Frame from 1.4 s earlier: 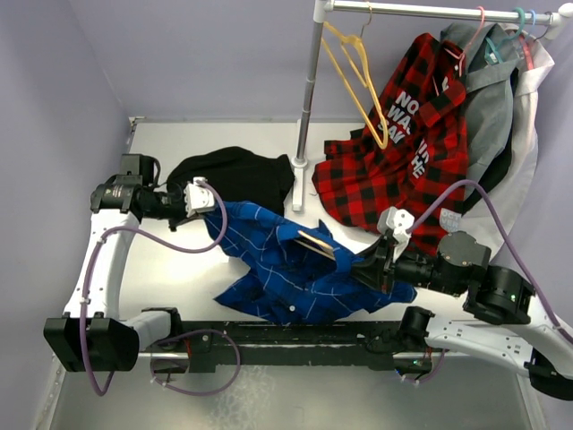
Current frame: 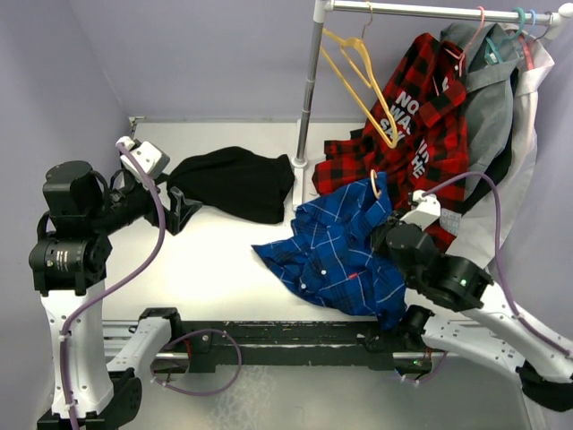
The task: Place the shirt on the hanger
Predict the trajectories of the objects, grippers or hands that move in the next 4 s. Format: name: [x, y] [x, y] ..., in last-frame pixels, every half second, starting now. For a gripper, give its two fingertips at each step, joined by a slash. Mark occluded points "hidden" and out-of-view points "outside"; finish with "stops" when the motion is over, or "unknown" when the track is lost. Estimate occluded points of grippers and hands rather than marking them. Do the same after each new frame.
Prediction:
blue plaid shirt: [341, 252] [353, 228] [366, 200] [374, 180] [382, 163] [388, 149] [387, 149] [387, 153] [387, 157]
peach hanger: [364, 219] [380, 186] [398, 147] [410, 115] [421, 85] [430, 59] [427, 60] [425, 66] [424, 68]
yellow hanger: [362, 81] [359, 81] [357, 81] [356, 78] [354, 73] [352, 70] [354, 72] [356, 77] [358, 79]
red plaid shirt: [406, 152] [409, 153] [412, 154] [414, 157] [416, 162] [418, 166] stops
robot's left gripper: [169, 174]/[200, 200] [167, 177]/[199, 203] [168, 178]/[199, 204] [168, 179]/[199, 204] [167, 179]/[199, 204] [166, 178]/[198, 202] [159, 176]/[193, 194] [143, 175]/[182, 184] [141, 175]/[180, 184]
robot's right gripper: [373, 227]/[376, 228] [386, 205]/[388, 206] [396, 159]/[399, 160] [408, 115]/[411, 116] [419, 70]/[421, 72] [428, 63]/[431, 65] [424, 62]/[426, 63] [422, 61]/[447, 75] [449, 47]/[484, 59]

